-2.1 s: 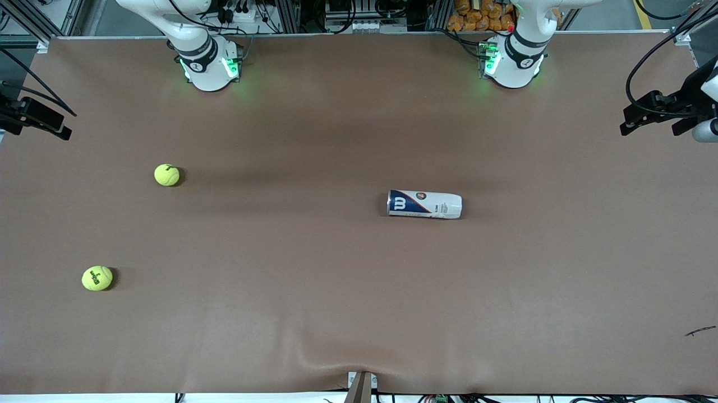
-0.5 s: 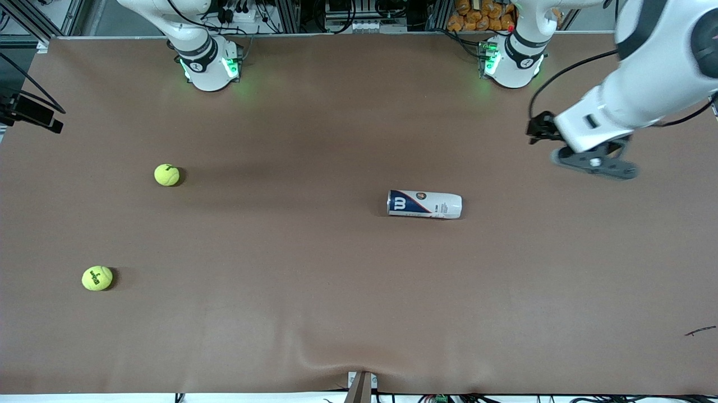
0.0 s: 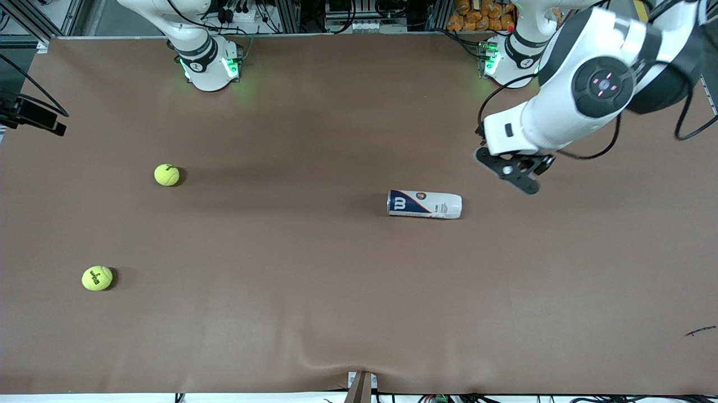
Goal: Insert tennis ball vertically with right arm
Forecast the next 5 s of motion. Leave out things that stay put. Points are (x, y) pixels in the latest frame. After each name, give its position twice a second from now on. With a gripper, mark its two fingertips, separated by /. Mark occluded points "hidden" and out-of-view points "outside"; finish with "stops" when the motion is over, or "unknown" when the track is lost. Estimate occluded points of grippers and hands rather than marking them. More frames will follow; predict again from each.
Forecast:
white and blue tennis ball can: (424, 204) (424, 204) (424, 204) (424, 204) (424, 204) (424, 204) (424, 204) (424, 204) (424, 204) (422, 206) (408, 204)
robot's left gripper: (484, 144)/(518, 166) (469, 161)/(488, 192) (453, 176)/(459, 210) (435, 183)/(438, 214) (431, 186)/(432, 216) (429, 188)/(428, 216) (426, 188)/(424, 215) (424, 190)/(422, 217) (422, 193)/(420, 217) (421, 199)/(419, 219) (407, 193)/(404, 216)
robot's right gripper: (19, 125)/(63, 131) (23, 130)/(66, 136) (33, 138)/(75, 144) (52, 151)/(92, 156) (64, 148)/(101, 155) (98, 155)/(130, 165) (126, 160)/(154, 169) (140, 160)/(166, 170) (150, 166)/(172, 179) (154, 167)/(176, 180) (158, 168)/(177, 179)

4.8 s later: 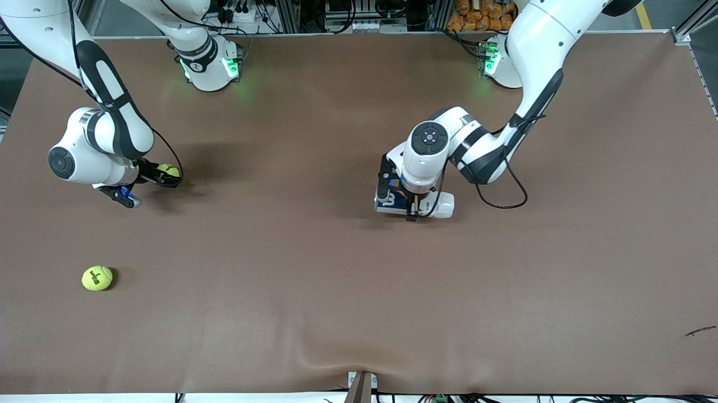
white and blue tennis ball can: (414, 203) (403, 205) (385, 203) (367, 200) (346, 194) (324, 188) (308, 184) stops
yellow tennis ball: (167, 175) (165, 176) (152, 175) (123, 173) (129, 171) (146, 168) (175, 164) (247, 156) (284, 162) (291, 171) (296, 175)
robot's left gripper: (412, 194)/(410, 215) (400, 194)/(397, 217) (382, 190)/(379, 214) (365, 186)/(361, 211) (349, 195)/(346, 220) (313, 182)/(313, 205) (301, 178)/(302, 199) stops
robot's right gripper: (156, 166)/(178, 179) (157, 169)/(174, 179) (144, 168)/(162, 179) (117, 166)/(136, 177) (90, 164)/(111, 175) (113, 164)/(136, 176) (166, 158)/(187, 171) (245, 147)/(266, 162) (275, 150)/(294, 167) (284, 160)/(300, 178) (287, 162)/(304, 183)

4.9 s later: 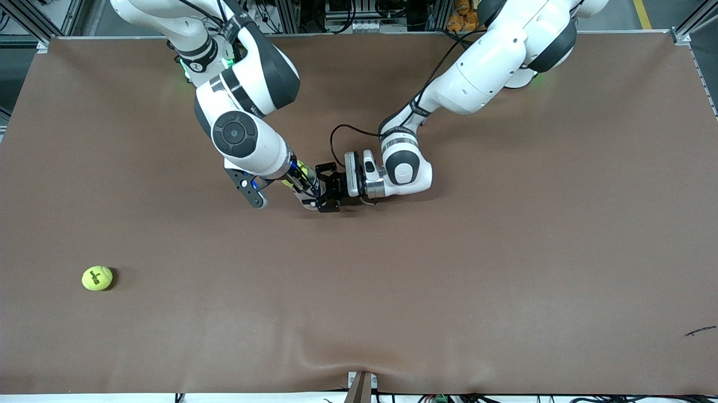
yellow tennis ball: (295, 175) (301, 177) (304, 183) (306, 187) (309, 192) stops
yellow tennis ball: (98, 278) (98, 278) (98, 278) (98, 278) (98, 278) (97, 278) (97, 278) (94, 279) (90, 262) (131, 223) (209, 193)
robot's right gripper: (287, 163)/(303, 182) (284, 160)/(305, 187) (247, 160)/(270, 188) (97, 188)/(125, 211) (76, 244)/(108, 253) (75, 270)/(107, 271) (84, 275)/(114, 278) (87, 280)/(108, 283) (78, 263)/(101, 266) (112, 216)/(135, 223) (223, 183)/(247, 193)

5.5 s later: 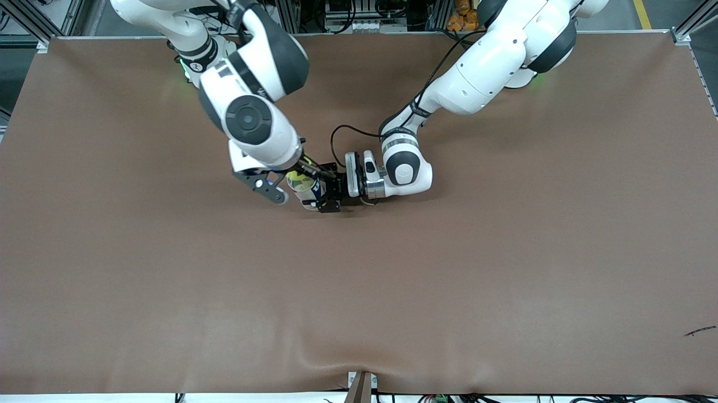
yellow tennis ball: (300, 172) (302, 178) (305, 181) (306, 183) stops
robot's left gripper: (301, 181)/(302, 203) (301, 180)/(302, 203) (301, 180)/(302, 203) (301, 180)/(302, 203) (306, 179)/(308, 208) (315, 183)/(318, 212) (320, 175)/(322, 204) (337, 167)/(339, 196) (378, 174)/(377, 203) (420, 180)/(416, 209) (444, 183)/(437, 213)
robot's right gripper: (288, 159)/(309, 172) (294, 163)/(314, 176) (289, 165)/(316, 184) (279, 159)/(307, 180) (222, 171)/(255, 188) (204, 176)/(239, 184) (184, 176)/(221, 178) (139, 176)/(177, 171) (92, 161)/(131, 156) (57, 136)/(101, 130) (36, 129)/(82, 129)

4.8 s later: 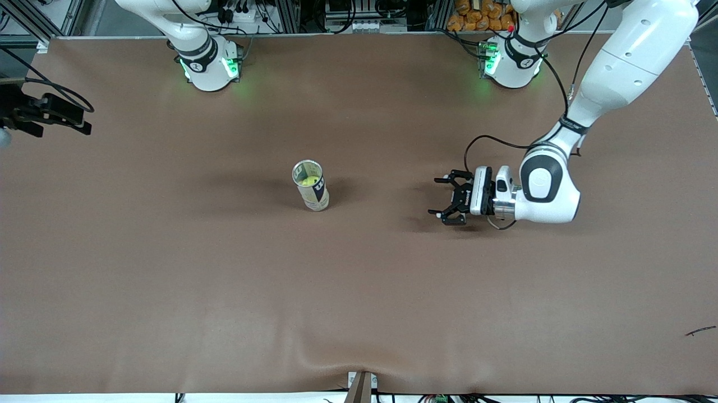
robot's left gripper: (434, 182)/(429, 211) (456, 184)/(450, 214) (508, 176)/(503, 211) (560, 145)/(575, 181) (561, 107)/(602, 126) (597, 115)/(642, 126) (612, 120)/(663, 121) (618, 116)/(668, 114) (623, 115)/(672, 111) (621, 119)/(668, 114) (618, 120)/(665, 116)
robot's right gripper: (45, 133)/(90, 130) (24, 127)/(72, 129) (21, 127)/(69, 130) (29, 134)/(75, 136) stops

